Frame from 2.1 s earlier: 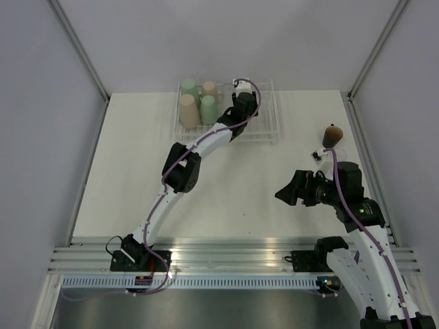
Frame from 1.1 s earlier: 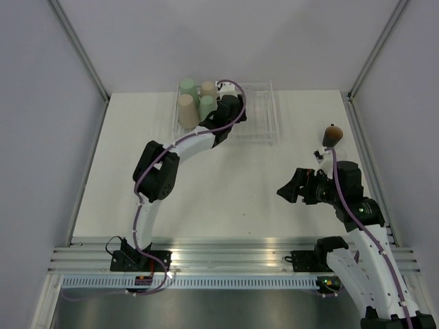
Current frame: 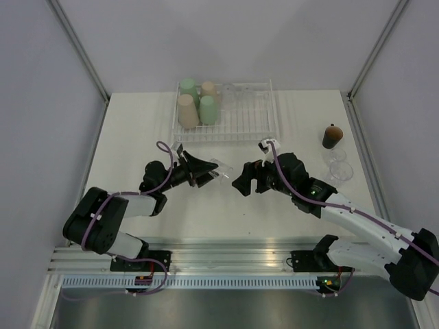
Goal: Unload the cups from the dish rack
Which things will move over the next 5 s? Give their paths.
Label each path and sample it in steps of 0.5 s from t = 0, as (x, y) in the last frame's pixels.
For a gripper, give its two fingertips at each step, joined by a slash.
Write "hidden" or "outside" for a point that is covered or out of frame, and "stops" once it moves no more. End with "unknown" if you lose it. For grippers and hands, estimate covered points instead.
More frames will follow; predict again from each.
clear plastic cup: (222, 171) (216, 179) (216, 185) (245, 182) (282, 178) (307, 180) (325, 189) (345, 197) (349, 196) (354, 194) (356, 195)
robot's left gripper: (218, 172)/(218, 165) (216, 182)/(213, 173) (216, 188)/(213, 178) (218, 196)/(215, 177) (216, 197)/(215, 184) (201, 183)/(208, 183) (198, 193)/(208, 192) stops
robot's right gripper: (233, 183)/(251, 175) (222, 184)/(240, 175) (222, 183)/(223, 182) (231, 181)/(232, 181) (284, 177)/(286, 177) (308, 189)/(310, 190) (330, 197)/(331, 198) (347, 207)/(348, 208) (347, 204)/(347, 205) (353, 200)/(353, 202) (354, 203)/(354, 204)

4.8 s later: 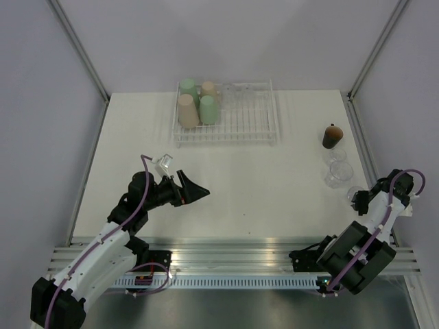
robot's left gripper: (197, 194)/(208, 191) (197, 193)/(208, 191) (197, 193)/(208, 191) (197, 193)/(208, 190) (197, 193)/(208, 191) (196, 192)/(208, 190) (193, 173)/(206, 173) (192, 167)/(206, 166) (188, 171)/(202, 171) (189, 158)/(206, 155) (185, 170)/(202, 168)
robot's right gripper: (353, 203)/(353, 205) (354, 201)/(354, 203) (354, 199)/(354, 202) (352, 201)/(353, 207) (353, 181)/(354, 189) (293, 144)/(302, 150) (248, 174)/(262, 172) (236, 206)/(253, 197) (214, 219)/(230, 206) (208, 202)/(228, 187) (208, 117)/(232, 111)

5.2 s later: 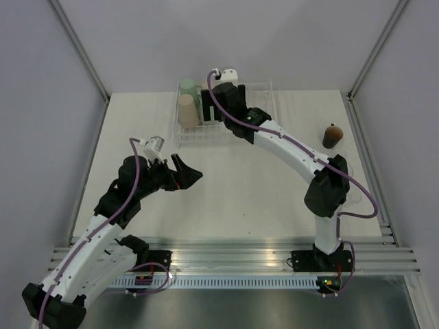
clear plastic cup: (248, 96) hidden hidden (248, 96) (248, 96) hidden hidden hidden (250, 84) (246, 141) (247, 176)
robot's left gripper: (184, 175)/(201, 173) (177, 187)/(193, 188) (178, 193)/(193, 192) (178, 195)/(192, 194) (178, 196)/(193, 195) (178, 197)/(193, 195) (178, 199)/(193, 197) (178, 200)/(193, 198) (179, 197)/(194, 196) (198, 182)/(212, 186) (218, 178)/(234, 191)
robot's right gripper: (210, 107)/(234, 104) (232, 93)/(254, 93) (246, 94)/(266, 92) (239, 86)/(259, 83) (238, 94)/(258, 91) (240, 94)/(255, 93) (243, 96)/(256, 96) (247, 98)/(260, 97) (241, 83)/(252, 85) (242, 141)/(247, 146) (244, 179)/(246, 186)

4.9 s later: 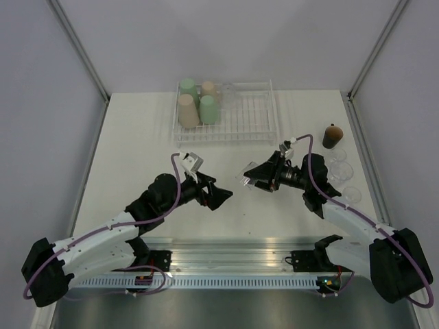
clear plastic cup: (248, 174) (247, 184) (241, 188) (234, 182) (224, 193) (228, 196) (234, 201) hidden hidden (276, 175) (300, 163)
robot's left gripper: (216, 179)/(232, 191) (223, 179)/(241, 193) (227, 180)/(240, 191) (230, 183)/(230, 183) (214, 191)/(214, 191) (224, 197)/(224, 197) (232, 200)/(232, 200) (231, 197)/(233, 198) (211, 182)/(234, 187) (192, 179)/(215, 181) (188, 185)/(211, 186)
robot's right gripper: (245, 174)/(247, 180) (242, 183)/(243, 191) (234, 187)/(234, 196) (231, 182)/(234, 190) (239, 187)/(255, 190) (239, 196)/(258, 190) (241, 198)/(248, 195) (245, 195)/(245, 195) (253, 194)/(253, 194) (285, 176)/(285, 176) (310, 162)/(310, 162)

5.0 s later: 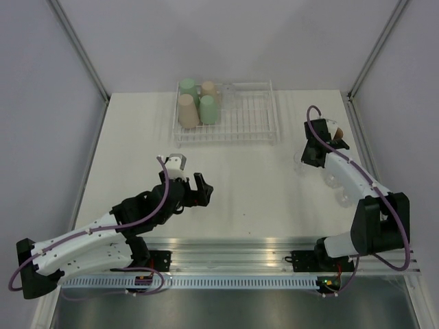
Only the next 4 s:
clear plastic cup: (302, 162) (310, 151) (317, 146) (316, 147) hidden (316, 147) stops
robot's left gripper: (188, 185)/(211, 187) (186, 188)/(209, 190) (185, 190)/(207, 191) (185, 190)/(208, 192) (186, 191)/(209, 193) (177, 175)/(201, 178) (187, 191)/(206, 197) (178, 170)/(195, 170) (170, 164)/(184, 163)
robot's right gripper: (311, 161)/(311, 161) (317, 148)/(317, 148) (326, 147)/(326, 147) (315, 140)/(330, 149) (282, 118)/(303, 126) (243, 173)/(263, 169) (236, 182)/(256, 176) (248, 182)/(269, 175) (261, 181)/(284, 176)

